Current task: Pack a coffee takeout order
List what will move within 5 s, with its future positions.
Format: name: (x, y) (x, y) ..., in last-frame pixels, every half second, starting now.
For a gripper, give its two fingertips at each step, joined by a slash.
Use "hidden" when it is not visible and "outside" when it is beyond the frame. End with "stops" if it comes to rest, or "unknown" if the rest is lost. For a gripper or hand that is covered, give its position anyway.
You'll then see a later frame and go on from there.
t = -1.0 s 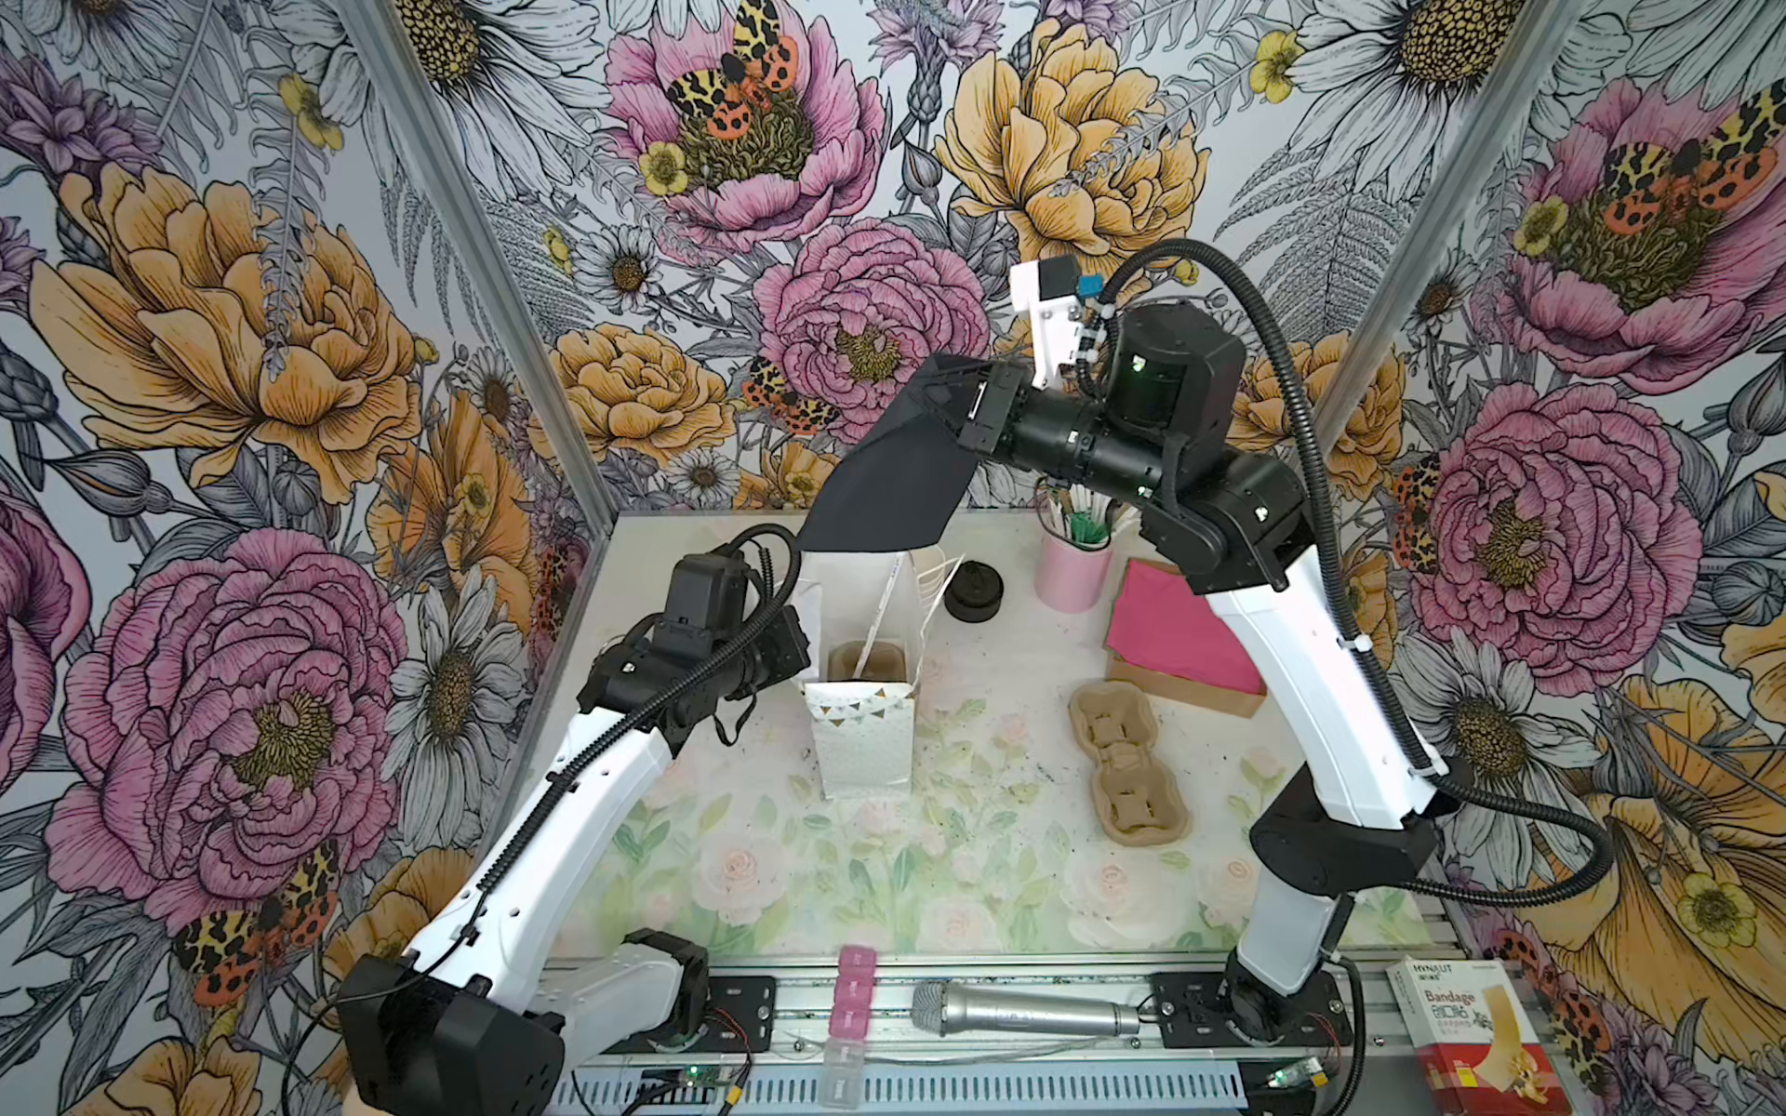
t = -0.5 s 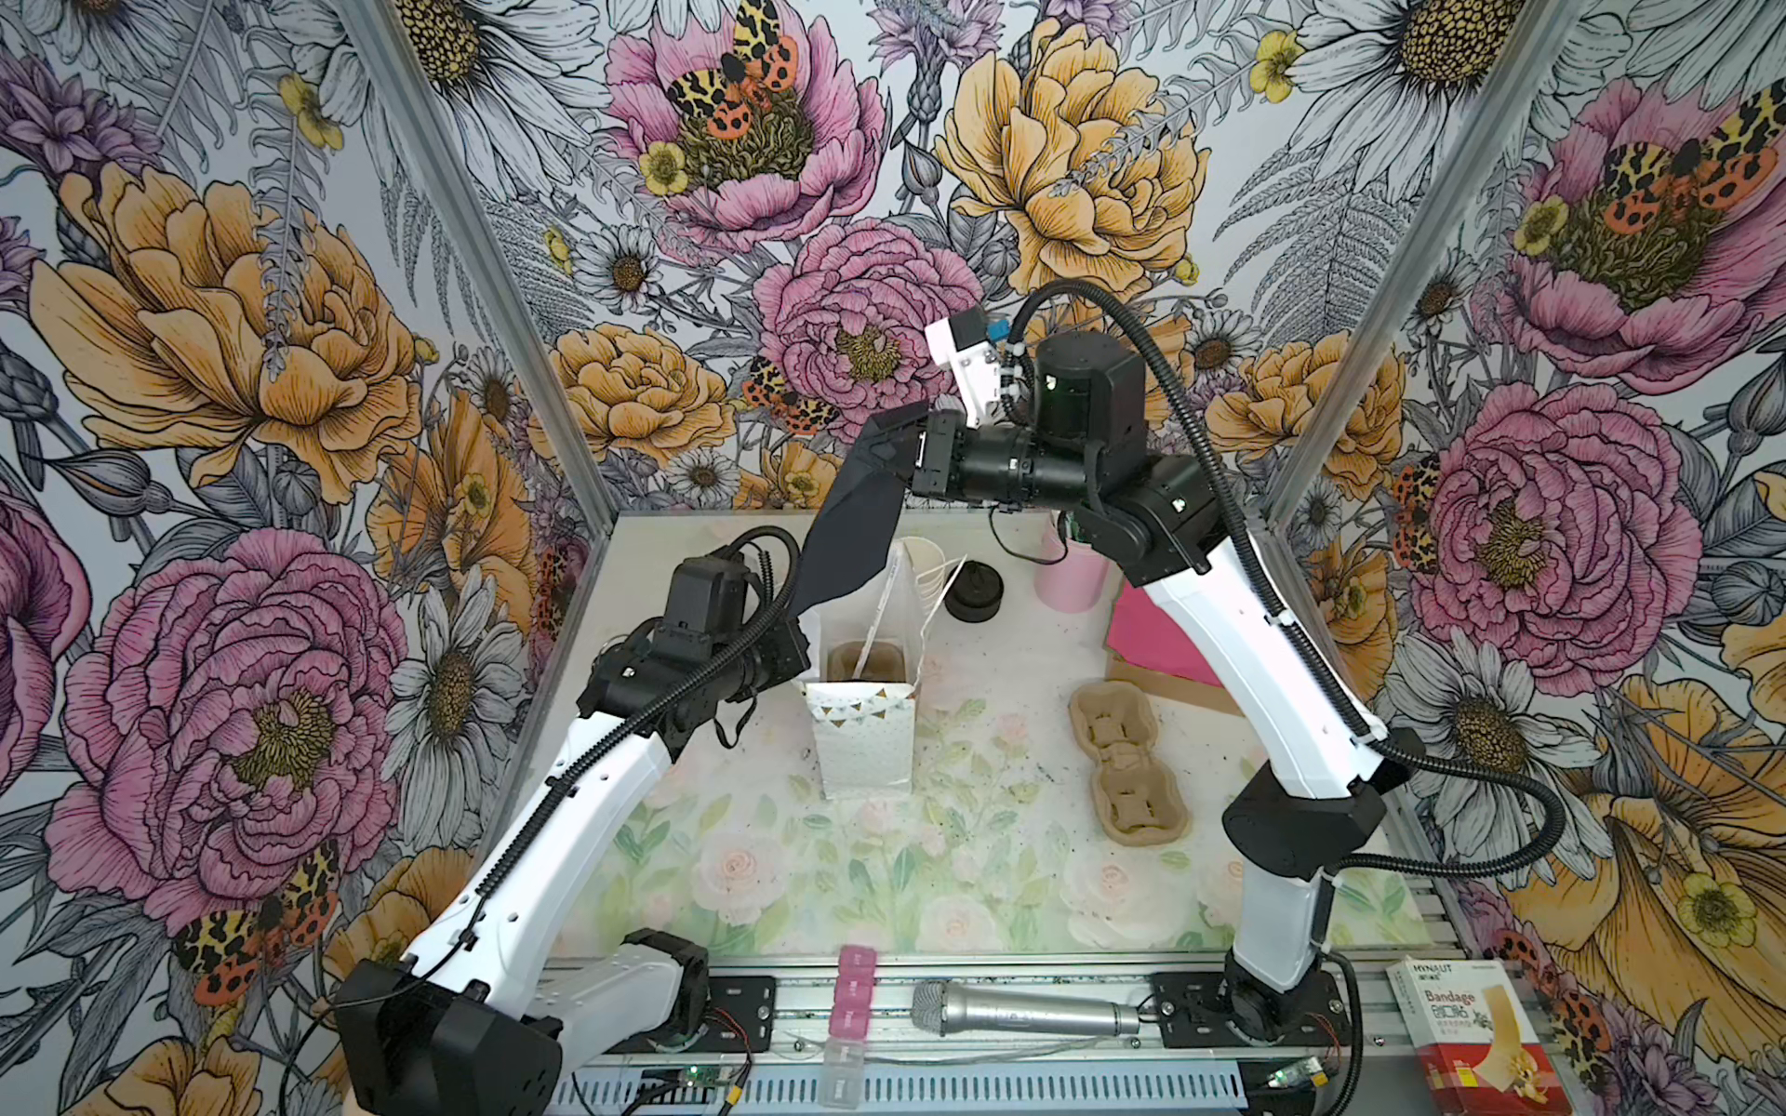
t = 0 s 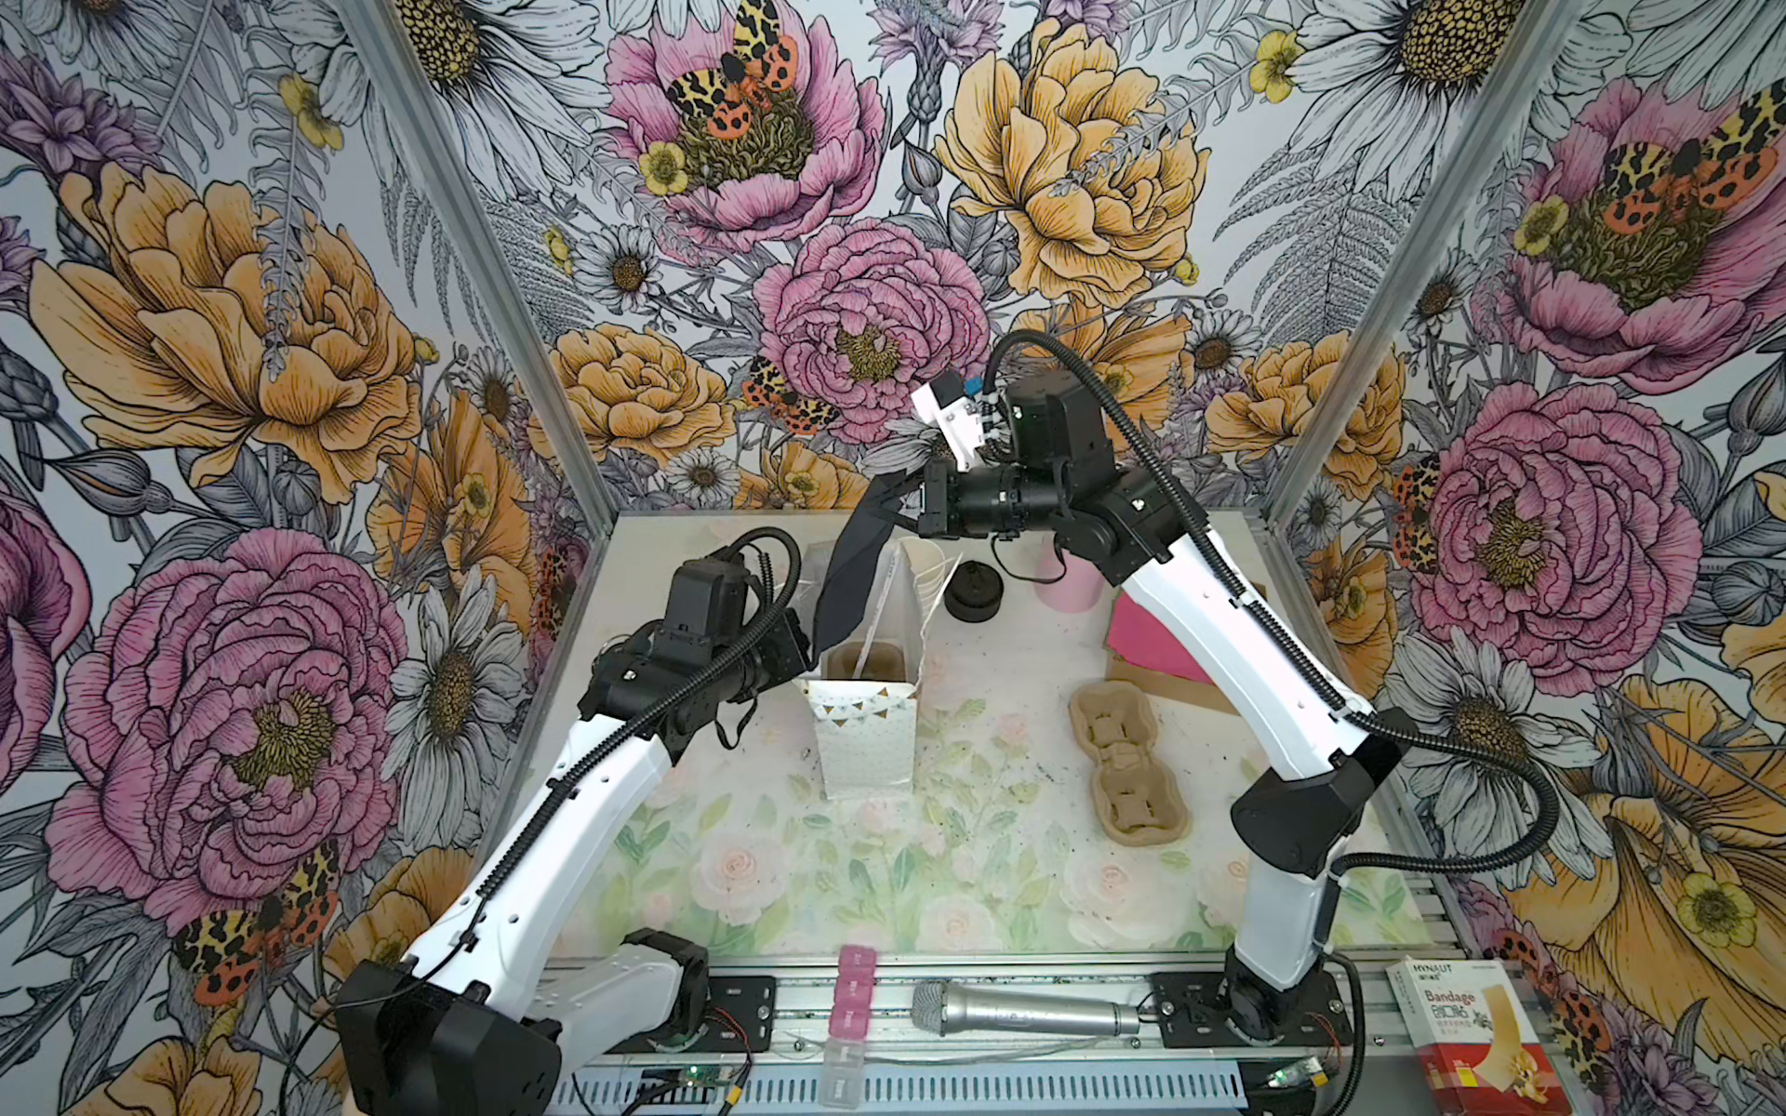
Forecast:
dark gray napkin: (857, 564) (872, 603) (848, 647) stops
robot's left gripper: (806, 643)/(807, 642) (806, 643)/(807, 642) (806, 643)/(807, 642) (806, 643)/(808, 642) (806, 643)/(808, 642) (800, 646)/(814, 640) (770, 637)/(822, 611) (713, 633)/(780, 601) (527, 581)/(624, 536) (505, 660)/(589, 610) (565, 744)/(634, 698)
robot's right gripper: (869, 508)/(870, 508) (864, 557)/(865, 557) (827, 669)/(827, 669) (854, 678)/(861, 676) (824, 634)/(865, 627) (837, 556)/(890, 547) (849, 522)/(905, 511) (872, 511)/(933, 498) (1064, 483)/(1145, 486) (1178, 585)/(1258, 608) (1193, 674)/(1268, 696)

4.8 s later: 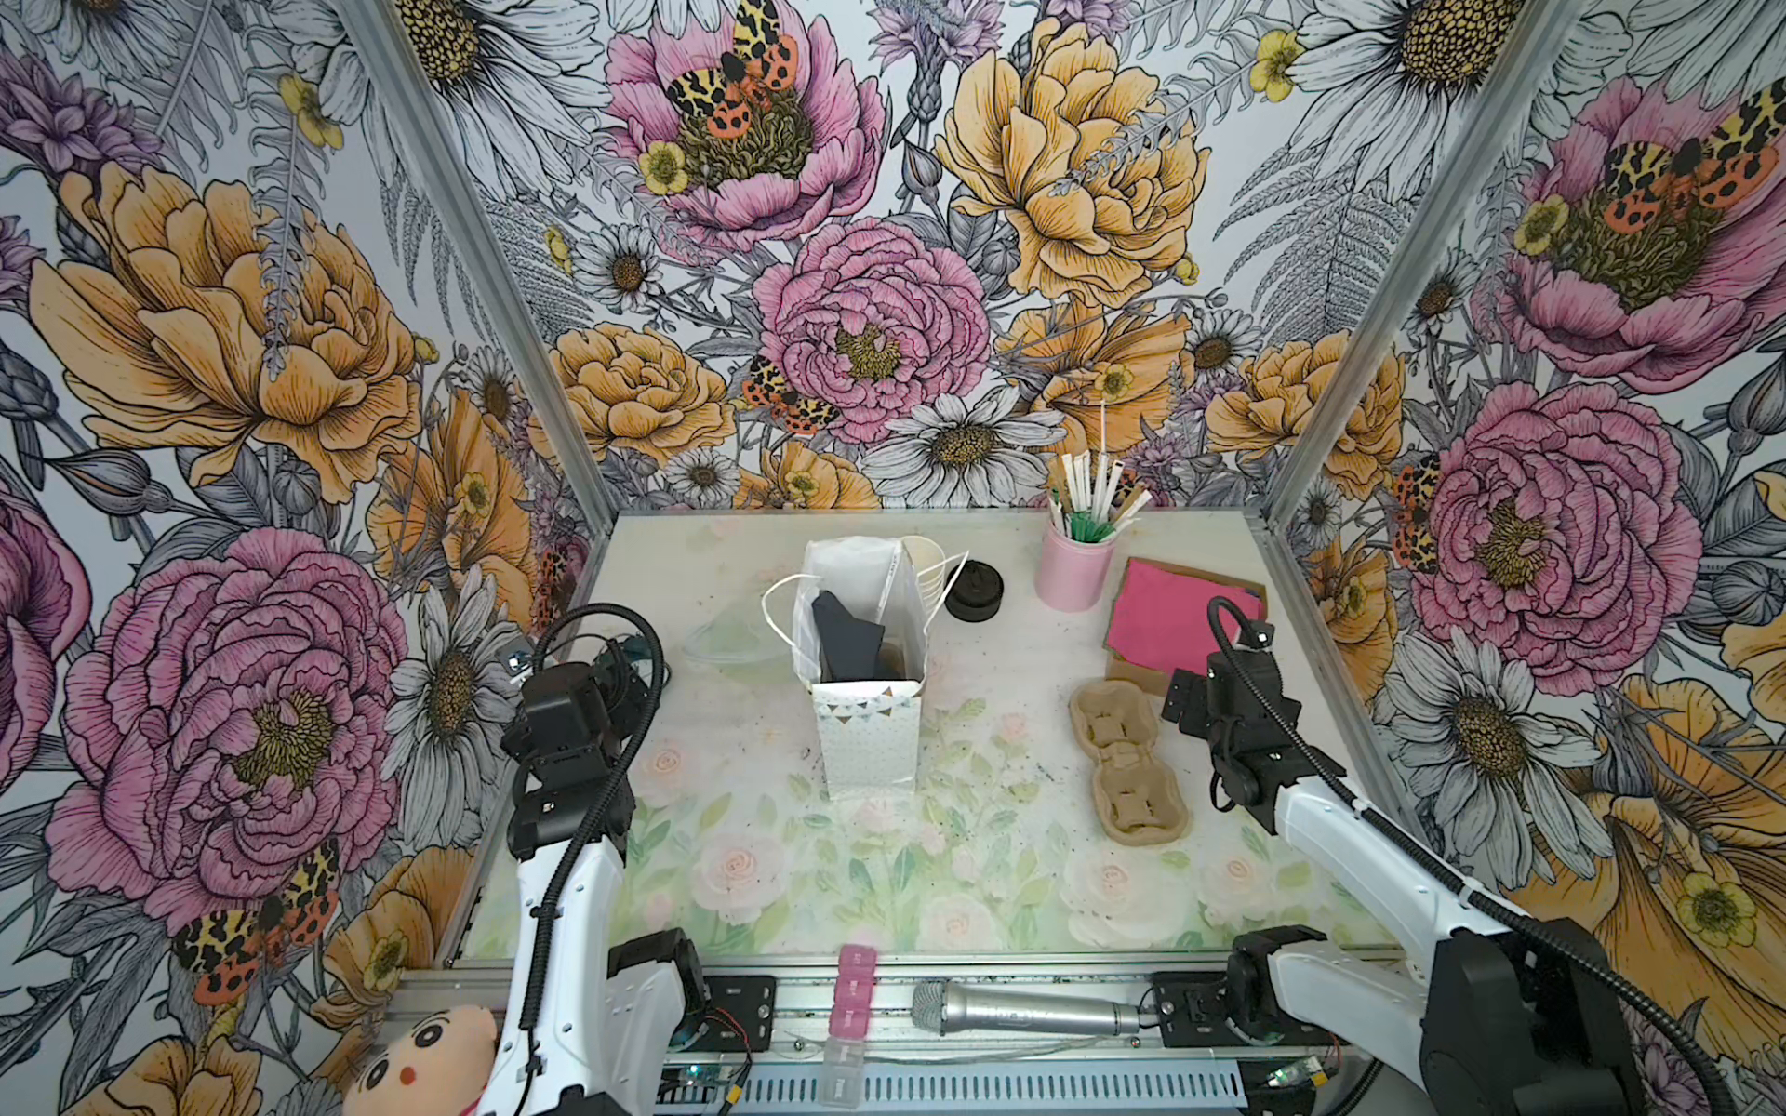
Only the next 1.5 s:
robot's left gripper: (542, 719)/(615, 670) (591, 737)/(658, 697) (665, 636)/(733, 622) (666, 659)/(734, 647)
robot's right gripper: (1185, 680)/(1260, 702) (1186, 666)/(1259, 685) (1182, 658)/(1248, 672) (1183, 647)/(1254, 663)

